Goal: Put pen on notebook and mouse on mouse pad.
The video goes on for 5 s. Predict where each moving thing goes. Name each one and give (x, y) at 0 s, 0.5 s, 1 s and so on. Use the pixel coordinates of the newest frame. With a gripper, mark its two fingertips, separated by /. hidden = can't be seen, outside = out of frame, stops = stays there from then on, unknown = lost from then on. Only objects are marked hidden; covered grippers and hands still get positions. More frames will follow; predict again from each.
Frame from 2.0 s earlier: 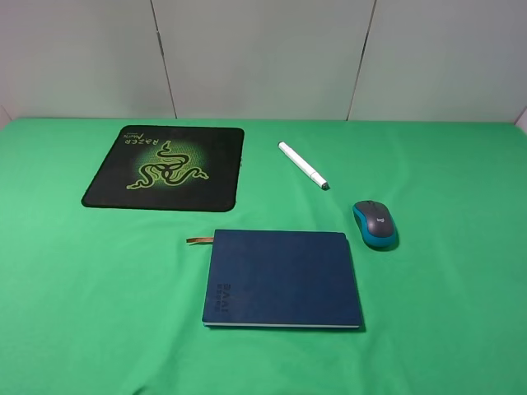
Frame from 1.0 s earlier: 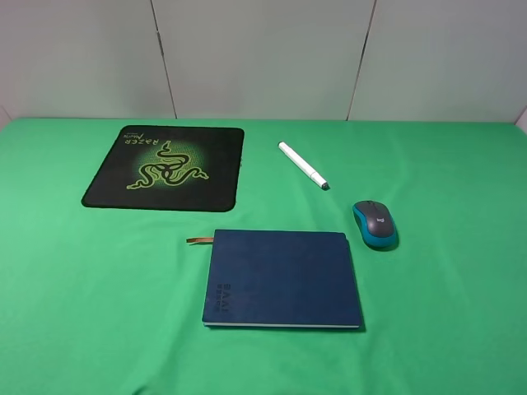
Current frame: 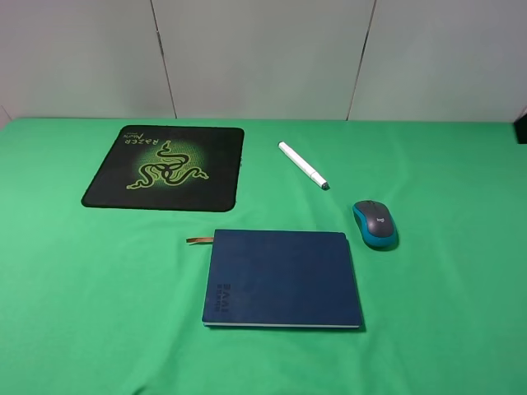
gray and teal computer mouse: (375, 224) (375, 224) (375, 224) (375, 224) (375, 224) (375, 224) (378, 222) (385, 209) (393, 196) (369, 201) (326, 234)
black robot gripper: (515, 134)/(525, 115) (416, 150)/(488, 127) (386, 184)/(449, 164) (356, 219)/(410, 200) (356, 235)/(405, 217) (357, 235)/(399, 220) (363, 235)/(392, 219) (368, 221)/(401, 204) (373, 206)/(409, 189) (350, 213)/(386, 194) (309, 250)/(342, 228)

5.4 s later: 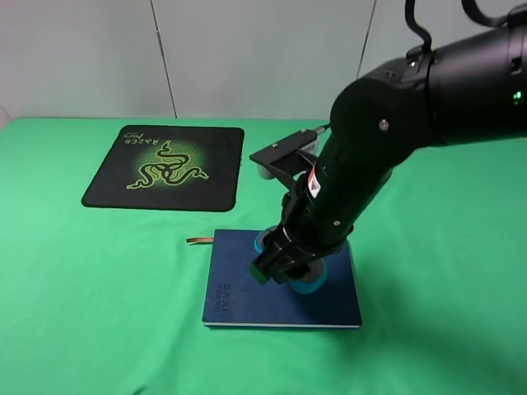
gray and teal computer mouse: (291, 259) (284, 267) (283, 271) (264, 246) (210, 201) (180, 173) (186, 170) stops
black robot gripper: (277, 279)/(307, 255) (271, 286)/(301, 261) (269, 289)/(299, 264) (248, 261)/(281, 239) (194, 211)/(225, 193) (166, 181)/(195, 166) (175, 179)/(201, 164) (181, 171)/(212, 152) (188, 161)/(226, 137) (195, 152)/(239, 123) (233, 158)/(277, 130)

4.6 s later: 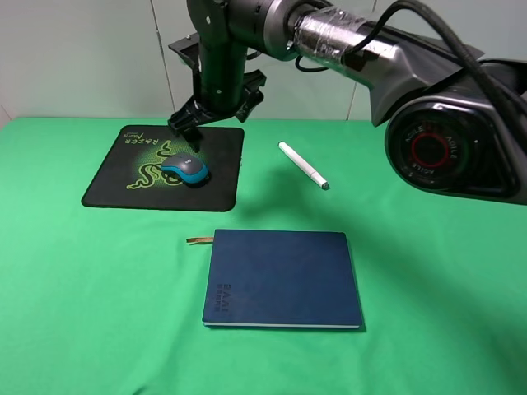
white marker pen: (303, 165) (303, 165) (303, 165) (303, 165) (303, 165) (303, 165) (307, 165) (313, 164) (310, 158) (300, 140) (286, 143)
black robot gripper: (196, 150)/(242, 120) (242, 160)/(286, 132) (282, 170)/(323, 144) (294, 168)/(333, 143) (295, 168)/(335, 147) (295, 171)/(335, 152) (299, 173)/(327, 159) (309, 169)/(319, 162) (307, 163)/(317, 156) (297, 146)/(308, 138) (280, 149)/(293, 140)

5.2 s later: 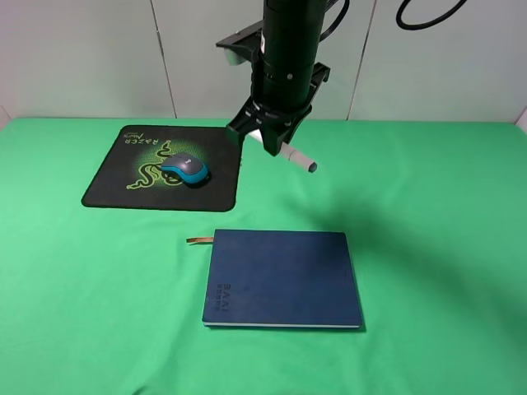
white marker pen: (279, 147) (276, 186) (279, 232) (284, 273) (280, 277) stops
black robot gripper: (273, 154)/(286, 144) (267, 198)/(280, 186) (273, 247)/(282, 231) (284, 288)/(289, 269) (282, 289)/(286, 272) (280, 298)/(287, 268) (276, 307)/(290, 251) (293, 273)/(309, 218) (348, 242)/(372, 175) (413, 208)/(455, 123) outside

